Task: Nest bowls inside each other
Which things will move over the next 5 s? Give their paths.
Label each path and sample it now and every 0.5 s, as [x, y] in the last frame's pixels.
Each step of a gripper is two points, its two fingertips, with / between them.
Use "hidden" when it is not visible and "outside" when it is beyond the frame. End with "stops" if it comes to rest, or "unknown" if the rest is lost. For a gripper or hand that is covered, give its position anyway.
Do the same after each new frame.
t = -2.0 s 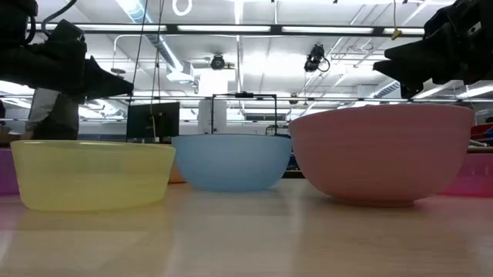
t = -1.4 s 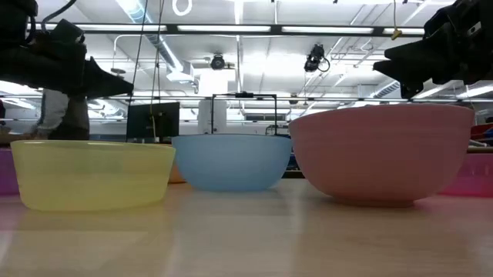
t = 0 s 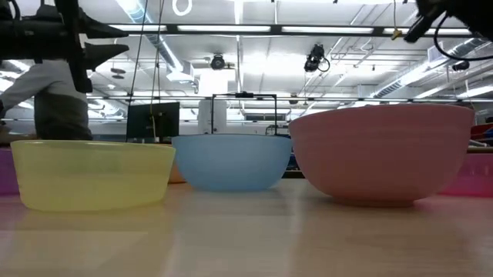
orange bowl: [171, 163] [171, 163] [171, 163] [171, 163] [171, 163] [171, 163] [171, 163] [171, 163] [183, 144] [232, 81] [227, 135]
robot's left gripper: [128, 46]/[128, 33] [129, 32]/[125, 19] [130, 36]/[127, 23] [149, 32]/[150, 24] [141, 67]/[140, 67] [140, 91]/[132, 94] [135, 138]/[126, 141] [141, 153]/[133, 157] [159, 152]/[159, 152] [226, 70]/[226, 70] [217, 86]/[213, 80]
robot's right gripper: outside [377, 0]/[370, 18] [363, 24]/[359, 40] [315, 22]/[318, 31] [278, 81]/[284, 81] [277, 88]/[284, 89] [284, 75]/[290, 76] [305, 74]/[310, 75] [310, 69]/[315, 70] [343, 50]/[351, 48] [354, 33]/[362, 34]

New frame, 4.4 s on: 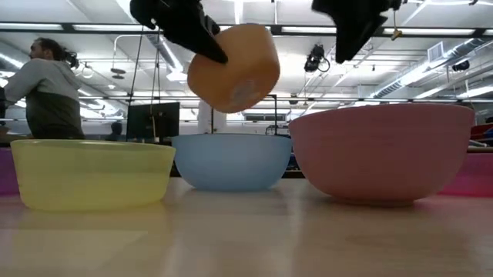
orange bowl: [233, 68] [226, 132] [227, 146] [227, 154] stops
dusty pink bowl: [381, 153] [381, 153] [381, 153] [381, 153] [381, 153] [381, 153] [344, 131] [253, 78] [234, 138] [227, 148] [227, 148]
robot's left gripper: [228, 61]/[228, 61] [217, 85]/[213, 81] [243, 31]/[239, 23] [185, 49]/[179, 46] [179, 52]/[172, 48] [179, 52]/[173, 49] [181, 52]/[175, 49] [193, 49]/[189, 47] [165, 4]/outside outside outside
robot's right gripper: [340, 62]/[347, 59] [354, 32]/[362, 33] [344, 57]/[353, 56] [350, 116]/[357, 116] [365, 115]/[370, 118] [377, 138]/[382, 139] [368, 140]/[368, 140] [269, 85]/[269, 85] [254, 102]/[260, 106] [308, 121]/[315, 120] [321, 149]/[329, 148]

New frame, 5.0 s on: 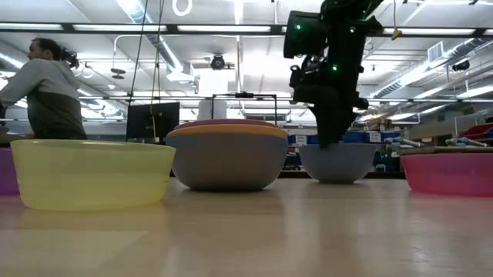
grey-blue bowl: [337, 162] [344, 154] [256, 77] [238, 98] [227, 110] [227, 122] [226, 140] stops
translucent hot pink bowl: [461, 175] [461, 175] [461, 175] [461, 175] [461, 175] [461, 175] [461, 175] [461, 166] [463, 143] [374, 91] [267, 59]
robot's left gripper: outside outside outside outside outside outside outside [90, 37]/[84, 33] [63, 79]/[52, 75] [33, 71]/[17, 63] outside
robot's right gripper: [321, 149]/[329, 148] [318, 153]/[319, 153] [233, 68]/[233, 68] [223, 64]/[228, 71] [249, 42]/[255, 50] [254, 97]/[261, 102] [408, 82]/[410, 84] [469, 137]/[470, 136] [471, 197]/[472, 191] [354, 86]/[354, 86] [238, 23]/[238, 23]

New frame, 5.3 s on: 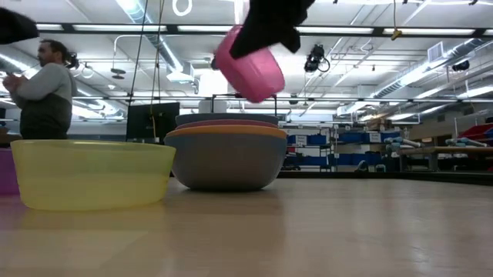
translucent purple bowl: [11, 171] [11, 170] [11, 170] [11, 171] [17, 151] [89, 111] [196, 79] [203, 87] hidden hidden hidden
robot's left gripper: outside outside outside outside outside [89, 77]/[89, 77] [200, 68]/[200, 67] [207, 61]/[204, 58] [130, 67]/[125, 62] outside [19, 135]/outside
robot's right gripper: [233, 55]/[233, 55] [227, 76]/[235, 84] [234, 48]/[241, 58] [234, 49]/[242, 58] [234, 49]/[242, 58] [268, 71]/[276, 74] [315, 26]/[322, 30] [318, 24]/[326, 30] [298, 49]/[306, 63] [286, 71]/[293, 78] [306, 63]/[312, 67]

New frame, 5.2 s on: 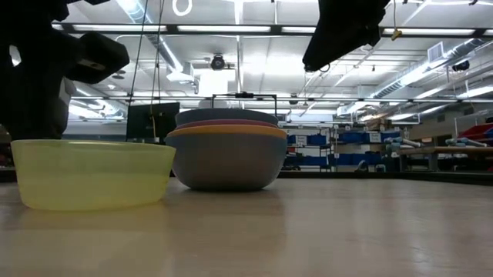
translucent yellow bowl: [93, 175] [100, 168] [122, 153] [199, 102] [219, 98] [224, 106] [227, 116] [223, 127] hidden hidden hidden
robot's left gripper: [43, 132]/[17, 131] [16, 153]/outside [63, 148]/[62, 148] [198, 88]/[198, 88] [213, 88]/[210, 85] [226, 82]/[224, 74] [249, 61]/[251, 51] [215, 113]/[217, 107] outside outside outside
robot's right gripper: [305, 64]/[311, 68] [305, 63]/[311, 68] [306, 65]/[312, 69] [306, 67]/[312, 71] [308, 69]/[314, 72] [308, 69]/[315, 73] [308, 69]/[315, 73] [308, 69]/[315, 73] [302, 60]/[307, 63] outside outside

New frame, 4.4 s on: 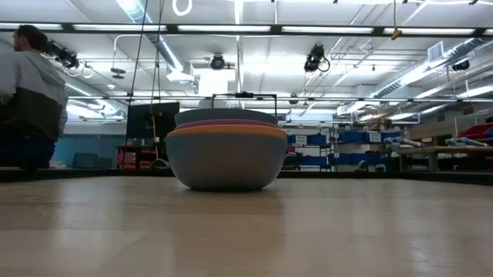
robot's left gripper: outside outside [148, 15]/[146, 8] [142, 60]/[140, 56] [141, 36]/[140, 32] outside outside [128, 47]/[127, 45] [131, 73]/[130, 72] stops
robot's right gripper: outside outside outside [376, 39]/[368, 47] [375, 43]/[367, 51] outside outside [398, 38]/[389, 47] [393, 59]/[384, 66] stops

